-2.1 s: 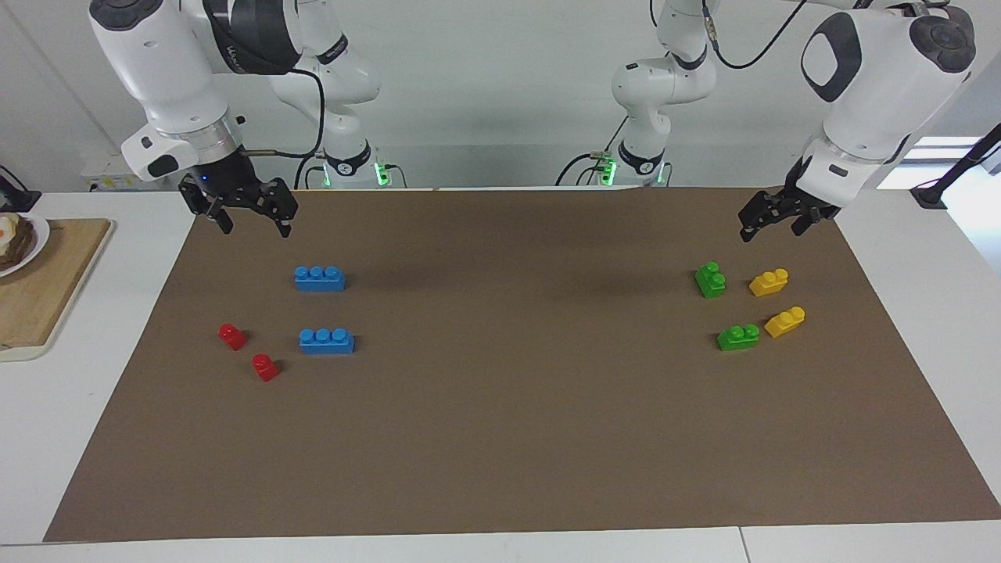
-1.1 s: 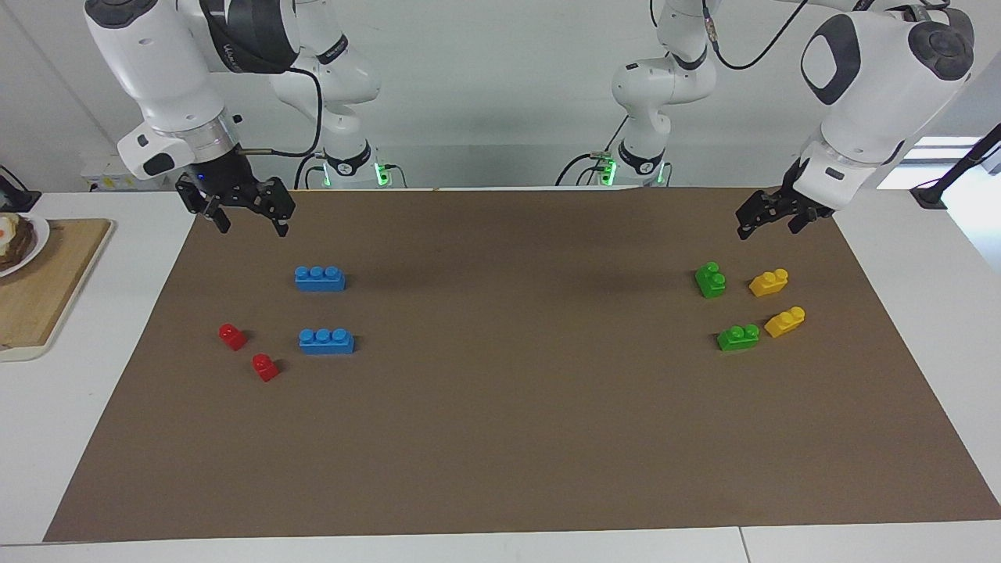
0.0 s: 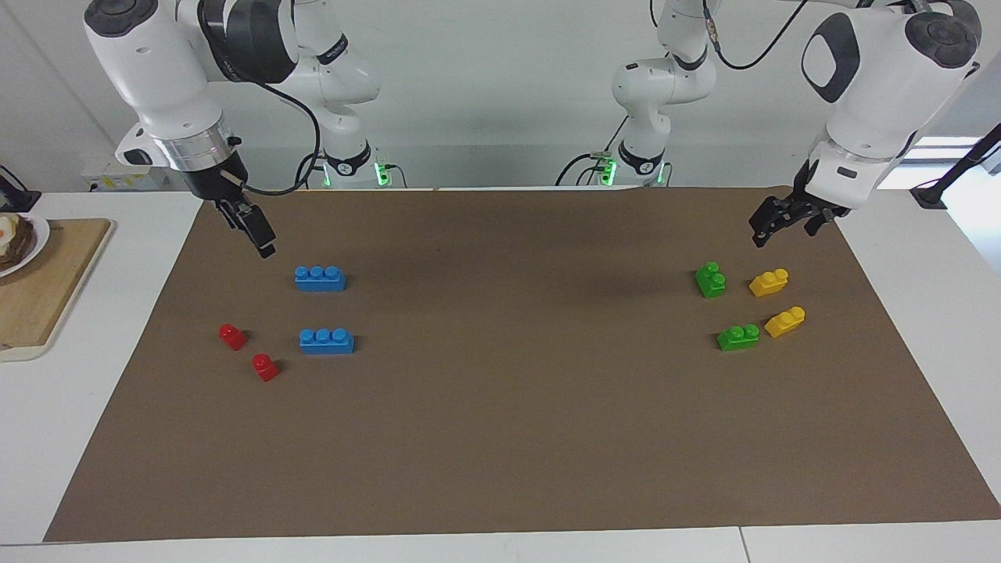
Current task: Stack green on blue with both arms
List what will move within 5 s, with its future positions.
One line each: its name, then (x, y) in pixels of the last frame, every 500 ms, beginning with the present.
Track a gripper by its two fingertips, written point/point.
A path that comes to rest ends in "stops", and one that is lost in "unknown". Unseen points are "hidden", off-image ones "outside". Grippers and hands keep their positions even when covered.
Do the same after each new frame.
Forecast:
robot's left gripper: (762, 242)/(809, 231) (750, 256)/(796, 248) (729, 271)/(772, 265) (712, 277)/(752, 271) (702, 282)/(740, 277) (697, 285)/(732, 281) (699, 287)/(723, 284) (704, 287)/(718, 285) (716, 287)/(731, 284) (712, 294)/(725, 290) (705, 296)/(717, 289)
robot's right gripper: (238, 226)/(268, 253) (261, 225)/(273, 260) (262, 233)/(260, 271) (281, 278)/(275, 318) (283, 297)/(277, 337) (296, 309)/(291, 349) (304, 315)/(299, 353) (307, 318)/(302, 356) (322, 326)/(317, 363) stops

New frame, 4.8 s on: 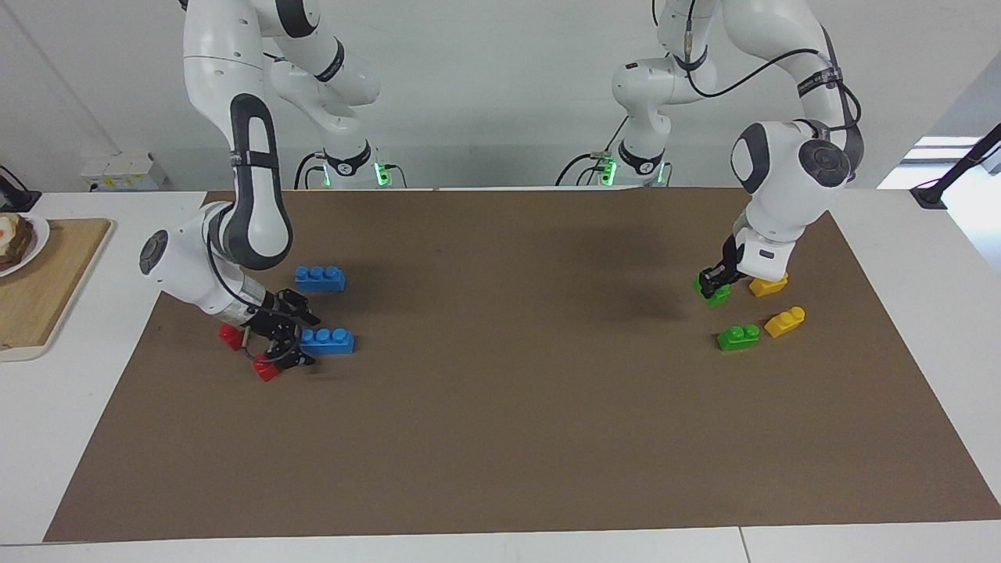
long blue brick: (327, 341) (327, 341) (336, 342) (426, 328) (493, 323) (520, 330) stops
green brick: (712, 289) (702, 288) (693, 289) (693, 289) (692, 289) (683, 291) (657, 295) (614, 298) (584, 308) (558, 320) (542, 327)
robot's left gripper: (707, 296)/(720, 290) (698, 297)/(710, 290) (692, 300)/(701, 291) (691, 301)/(699, 291) (692, 301)/(700, 291) (686, 302)/(691, 290) (662, 307)/(663, 293) (617, 307)/(618, 293) (575, 325)/(575, 310) (567, 332)/(563, 317) (544, 337)/(540, 323)
robot's right gripper: (317, 326)/(313, 362) (318, 339)/(315, 355) (323, 343)/(321, 357) (407, 332)/(408, 346) (484, 321)/(485, 335) (506, 331)/(507, 344) stops

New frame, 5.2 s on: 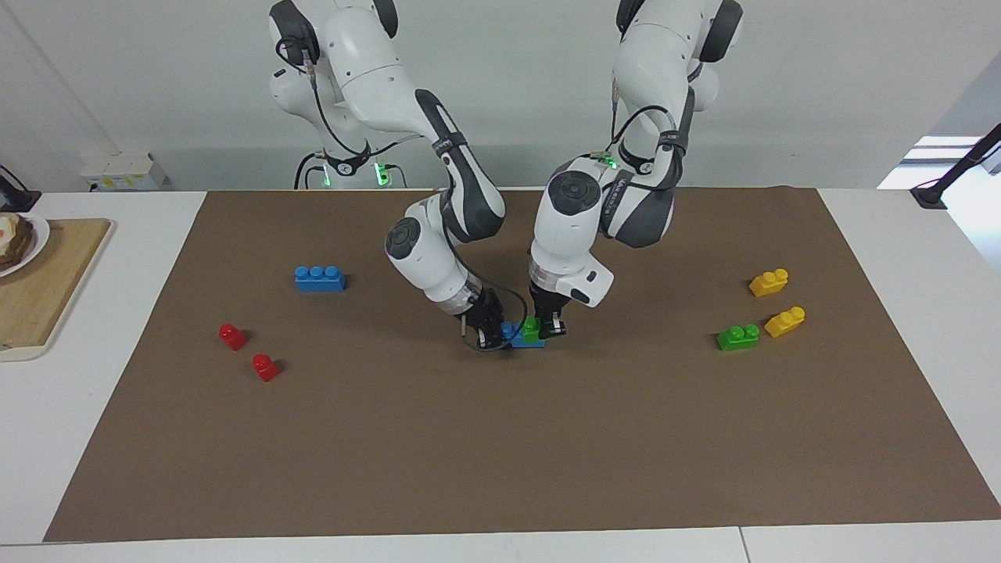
robot's left gripper: (544, 338)/(540, 324) (543, 338)/(539, 324) (533, 333)/(530, 319) (534, 331)/(531, 317) (534, 332)/(532, 319) (534, 333)/(532, 320) (545, 343)/(540, 307) (571, 333)/(568, 294) (642, 318)/(646, 279) (714, 304)/(729, 269) (745, 267)/(775, 240)
robot's right gripper: (508, 334)/(508, 348) (508, 334)/(508, 348) (508, 335)/(507, 348) (508, 335)/(507, 348) (508, 334)/(507, 348) (508, 334)/(507, 348) (508, 335)/(507, 348) (508, 335)/(507, 348) (505, 334)/(505, 351) (494, 331)/(491, 364) (462, 338)/(457, 374)

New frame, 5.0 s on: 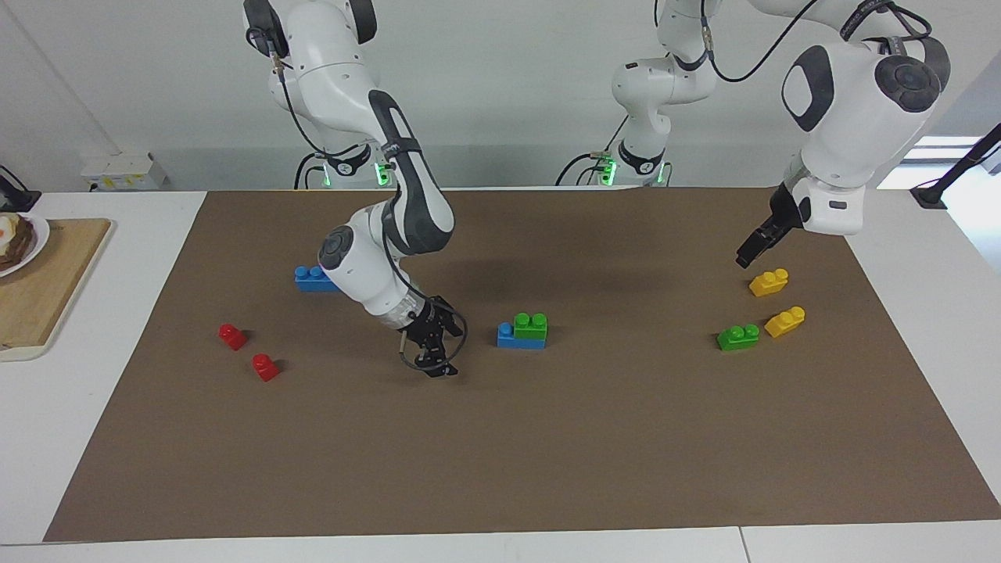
robot's left gripper: (745, 264)/(775, 238) (721, 244)/(759, 227) (718, 235)/(759, 222) (718, 238)/(760, 226) (733, 221)/(778, 213) (739, 216)/(787, 210) stops
robot's right gripper: (460, 338)/(455, 373) (390, 317)/(408, 347) (293, 281)/(331, 300) (252, 242)/(304, 246) (239, 236)/(293, 239) (228, 235)/(283, 238) stops

